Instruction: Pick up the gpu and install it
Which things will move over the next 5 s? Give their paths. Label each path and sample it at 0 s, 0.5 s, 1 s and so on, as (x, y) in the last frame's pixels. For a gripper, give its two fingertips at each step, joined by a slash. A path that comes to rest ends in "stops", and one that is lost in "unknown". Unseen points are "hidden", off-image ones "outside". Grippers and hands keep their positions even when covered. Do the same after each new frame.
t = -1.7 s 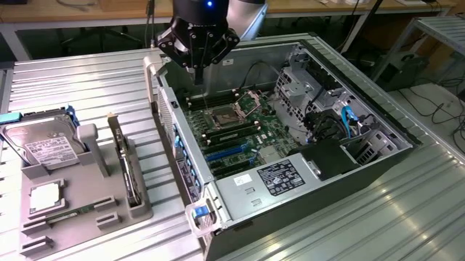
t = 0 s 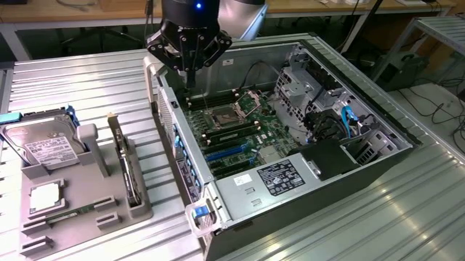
gripper: (190, 84)/(190, 84) (188, 85)/(188, 85) (186, 87)/(186, 87) (184, 88)/(184, 88) (182, 88)/(182, 89) (180, 90)/(180, 90) (178, 92)/(178, 92) (176, 93)/(176, 93) (175, 95)/(175, 95) (173, 96)/(173, 96) (172, 98)/(171, 98)

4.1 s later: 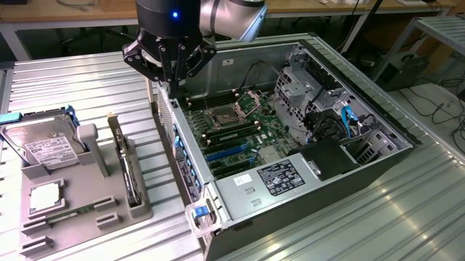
gripper: (175, 95)/(174, 95) (173, 96)/(173, 96) (171, 98)/(171, 98) (169, 100)/(169, 100) (167, 102)/(167, 102) (166, 103)/(165, 103) (163, 105)/(163, 106) (161, 107)/(161, 108) (159, 109)/(159, 109) (157, 111)/(156, 111) (154, 113)/(154, 113)

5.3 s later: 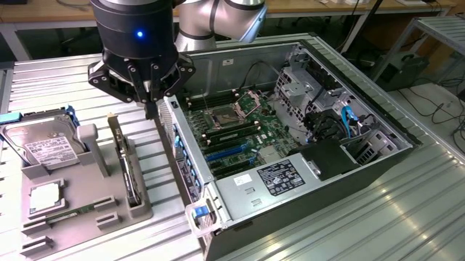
gripper: (153, 115)/(153, 115) (150, 117)/(150, 117) (145, 119)/(145, 119) (140, 120)/(139, 120) (135, 117)/(135, 117) (131, 116)/(130, 117) (122, 118)/(122, 118) (117, 118)/(117, 118) (115, 118)/(115, 118) (104, 120)/(104, 120) (102, 121)/(101, 121)

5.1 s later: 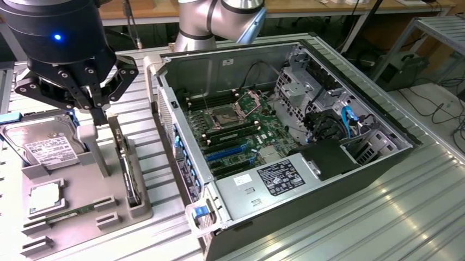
gripper: (102, 121)/(101, 121) (102, 121)/(101, 121) (102, 121)/(101, 121) (109, 119)/(94, 123) (118, 116)/(83, 124) (123, 113)/(76, 124) (124, 116)/(78, 126) (124, 118)/(79, 128) (126, 121)/(81, 131) (128, 125)/(84, 136) (129, 130)/(86, 140)

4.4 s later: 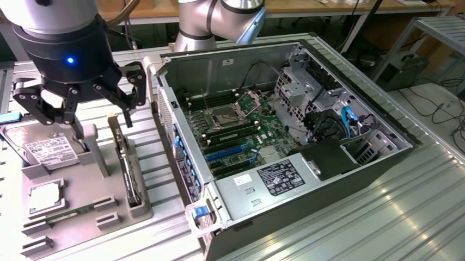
gripper: (127, 124)/(84, 135) (128, 129)/(86, 139) (129, 132)/(87, 142) (130, 134)/(88, 144) (131, 137)/(90, 148) (132, 141)/(92, 152) (133, 145)/(94, 156) (134, 148)/(95, 159) (135, 153)/(97, 164) (137, 157)/(100, 167) (138, 160)/(102, 171)

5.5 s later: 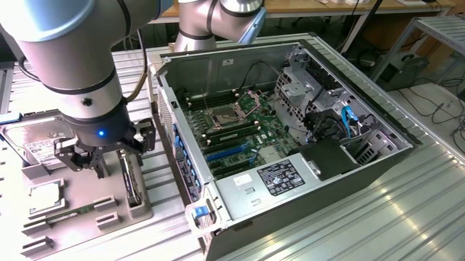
gripper: (139, 164)/(104, 174) (140, 166)/(105, 177) (141, 168)/(106, 178) (142, 169)/(108, 180) (144, 170)/(111, 181) (145, 171)/(112, 182) (142, 174)/(117, 182) (141, 174)/(118, 181) (140, 175)/(119, 181) (138, 175)/(122, 181) (135, 177)/(126, 180)

